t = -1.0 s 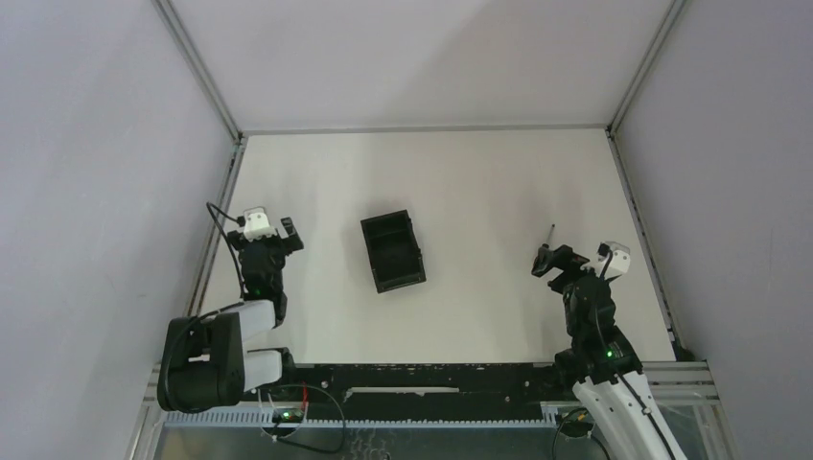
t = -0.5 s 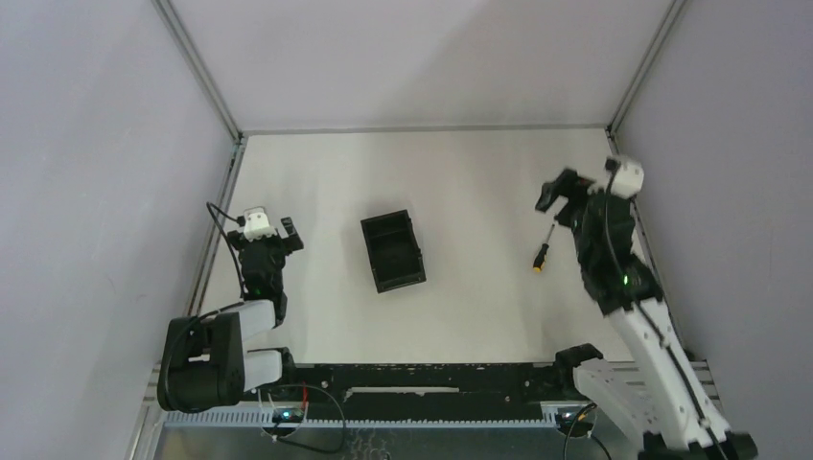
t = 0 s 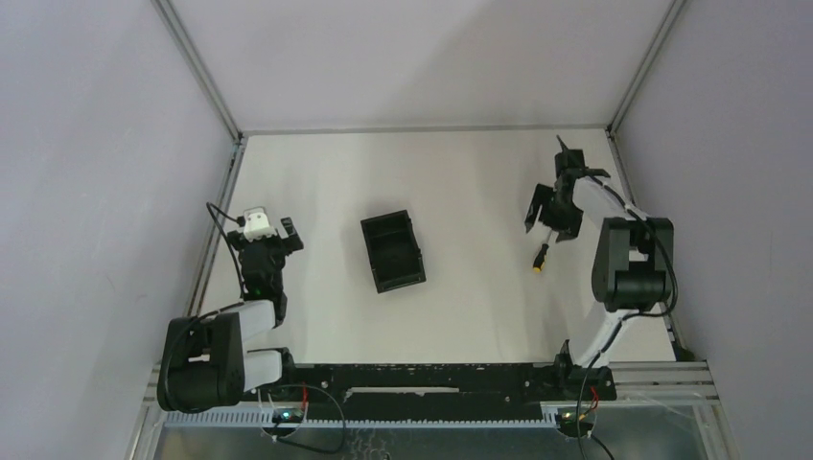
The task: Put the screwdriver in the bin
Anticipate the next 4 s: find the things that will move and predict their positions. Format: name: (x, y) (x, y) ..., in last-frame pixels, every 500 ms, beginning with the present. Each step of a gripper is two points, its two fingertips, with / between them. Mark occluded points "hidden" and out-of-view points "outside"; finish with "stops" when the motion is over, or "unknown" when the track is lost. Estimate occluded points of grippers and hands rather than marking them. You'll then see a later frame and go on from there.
black and yellow screwdriver: (544, 250) (544, 250) (557, 214) (485, 226) (392, 245) (393, 253) stops
right gripper: (527, 230)/(558, 241) (540, 251)/(546, 254) (551, 218)/(559, 220) (480, 229)/(488, 228) (389, 246)/(397, 242) (389, 255)/(397, 251) (392, 252)/(408, 245) (420, 246)/(441, 238) (483, 265)/(505, 268)

